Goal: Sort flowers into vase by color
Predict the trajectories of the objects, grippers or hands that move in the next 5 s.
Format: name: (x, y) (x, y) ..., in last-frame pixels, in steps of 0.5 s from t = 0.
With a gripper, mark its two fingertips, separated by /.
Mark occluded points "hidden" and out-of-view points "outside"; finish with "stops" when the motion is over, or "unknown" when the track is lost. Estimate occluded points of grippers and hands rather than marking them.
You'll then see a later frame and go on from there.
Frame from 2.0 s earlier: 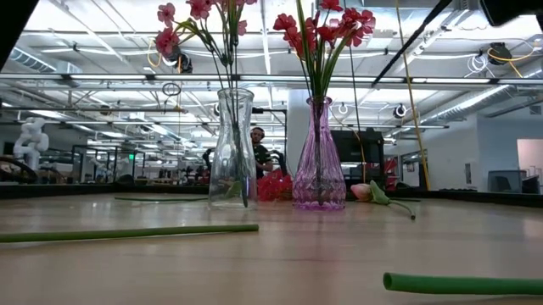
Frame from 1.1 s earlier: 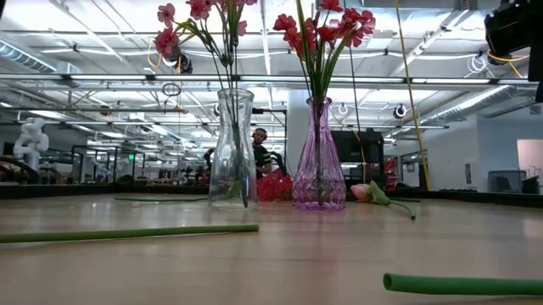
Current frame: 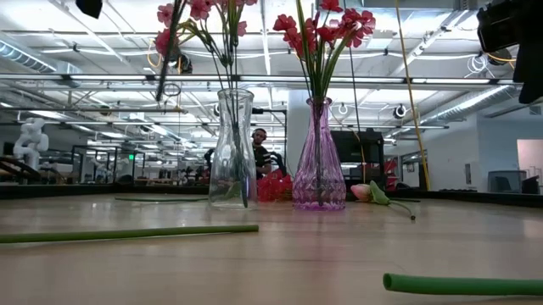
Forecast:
white flower bunch with grassy leaves: (171, 38) (198, 34) (225, 30) (229, 47) (227, 51) (227, 51) (226, 53) (223, 64) (222, 69) (221, 73) (218, 75)
robot's left gripper: outside outside outside (243, 3)/(244, 1) (244, 9)/(244, 7) (243, 9)/(244, 3) (240, 24)/(241, 17) (235, 54)/(237, 48) (233, 65)/(235, 57) (230, 58)/(233, 42) (207, 41)/(208, 24)
robot's right gripper: (520, 83)/(526, 101) (515, 92)/(521, 110) (510, 90)/(516, 109) (508, 88)/(515, 107) (503, 88)/(511, 107) (500, 84)/(509, 104) (500, 84)/(509, 104) (500, 85)/(509, 104) (496, 86)/(505, 105) (496, 86)/(505, 105) (481, 89)/(492, 107)

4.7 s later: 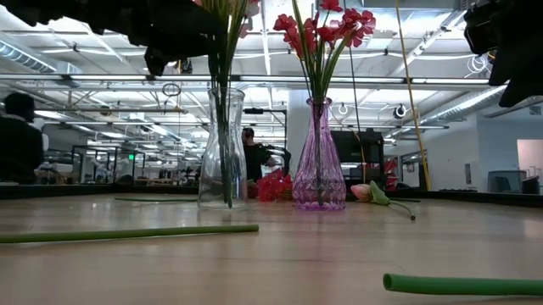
pale pink flower bud: (376, 196) (376, 196) (376, 196) (376, 196) (376, 196) (376, 196) (376, 196) (376, 196) (386, 189) (421, 135) (431, 45)
robot's left gripper: (223, 46)/(225, 28) (196, 46)/(195, 30) (152, 101)/(153, 89) (131, 118)/(130, 103) (125, 123)/(128, 108) (133, 120)/(138, 106) (136, 119)/(143, 105) (135, 120)/(142, 106) (134, 122)/(140, 109) (132, 123)/(138, 109) (122, 93)/(119, 70)
robot's right gripper: (494, 86)/(503, 105) (474, 91)/(486, 108) (454, 100)/(466, 115) (499, 131)/(514, 138) (487, 144)/(495, 146) (423, 149)/(426, 150) (399, 179)/(410, 182) (377, 191)/(391, 194) (390, 210)/(392, 210) (447, 148)/(448, 148) (414, 37)/(414, 38)

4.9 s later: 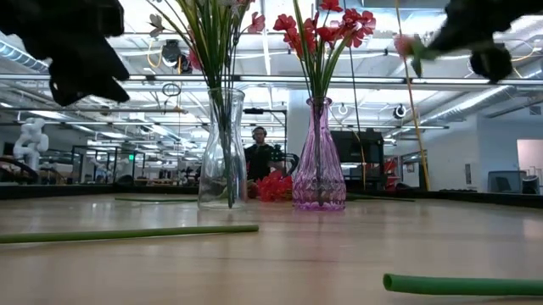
white flower bunch with grassy leaves: (213, 75) (213, 75) (213, 75) (213, 75) (213, 75) (213, 75) (213, 75) (205, 73) stops
pale pink flower bud: (424, 48) (459, 29) (494, 11) hidden (267, 21) (240, 21) (231, 38) (227, 59) (224, 78) (222, 85) (219, 87)
clear glass vase: (224, 151) (224, 151) (224, 151) (224, 151) (224, 151) (224, 151) (224, 151) (217, 148) (211, 146) stops
robot's left gripper: (128, 99)/(127, 79) (118, 75)/(110, 38) (156, 51)/outside (166, 57)/(170, 4) (103, 111)/(91, 70) (68, 81)/(42, 54) (54, 75)/(25, 48) (52, 76)/(22, 50) (52, 78)/(22, 53) (53, 79)/(24, 54) (62, 78)/(41, 54)
robot's right gripper: (421, 59)/(421, 60) outside outside outside outside outside outside outside outside (194, 0)/(202, 5) outside

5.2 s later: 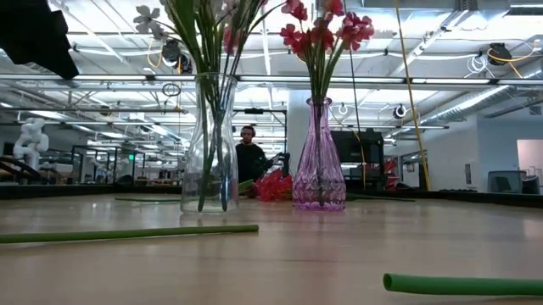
flower with thick green stem: (465, 285) (465, 285) (465, 285) (465, 285) (465, 285) (465, 285) (463, 283) (460, 280) (456, 278) (432, 249) (408, 220)
robot's left gripper: (75, 77)/(62, 53) (94, 64)/(90, 35) (115, 60)/(109, 25) (136, 25)/outside outside outside outside outside outside outside (455, 224)/(455, 225)
robot's right gripper: outside outside/(430, 16) (519, 67)/(512, 77) outside/(541, 118) outside/(538, 115) outside/(540, 115) outside/(541, 114) outside outside outside outside

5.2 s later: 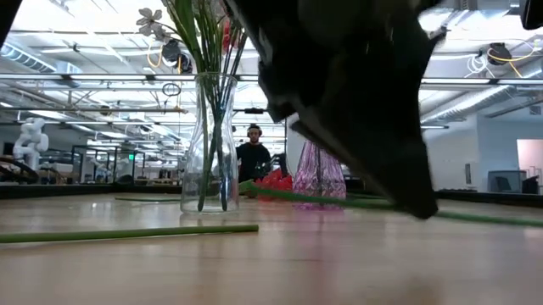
flower with thick green stem: (399, 208) (367, 157) (412, 78) (420, 17) hidden hidden hidden hidden hidden (426, 28) (372, 18)
robot's left gripper: (419, 209)/(420, 209) (332, 147)/(332, 147) (365, 95)/(365, 95) (410, 18)/(410, 18) outside outside outside outside outside outside outside

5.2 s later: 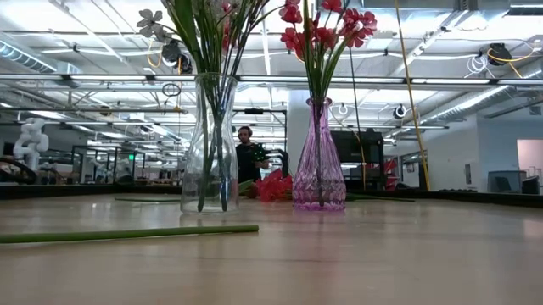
flower with thick green stem: (343, 14) (322, 30) (318, 46) (315, 55) (316, 57) (315, 68) (311, 84) (310, 92) stops
purple glass vase: (319, 159) (319, 159) (319, 159) (319, 159) (315, 160) (311, 160) stops
red flower bunch with grassy leaves: (323, 72) (322, 70) (322, 71) (322, 71) (320, 72) (315, 73) stops
robot's left gripper: outside (143, 8)/outside (141, 6)/outside (141, 7)/outside (141, 7)/outside (141, 7)/outside (143, 10)/outside (144, 11)/outside (144, 12)/outside (143, 11)/outside (133, 21)/(131, 3)
robot's right gripper: outside outside outside outside outside outside (309, 22)/(309, 22) (310, 42)/(312, 45) (320, 6)/(325, 18) outside (391, 9)/(396, 24)

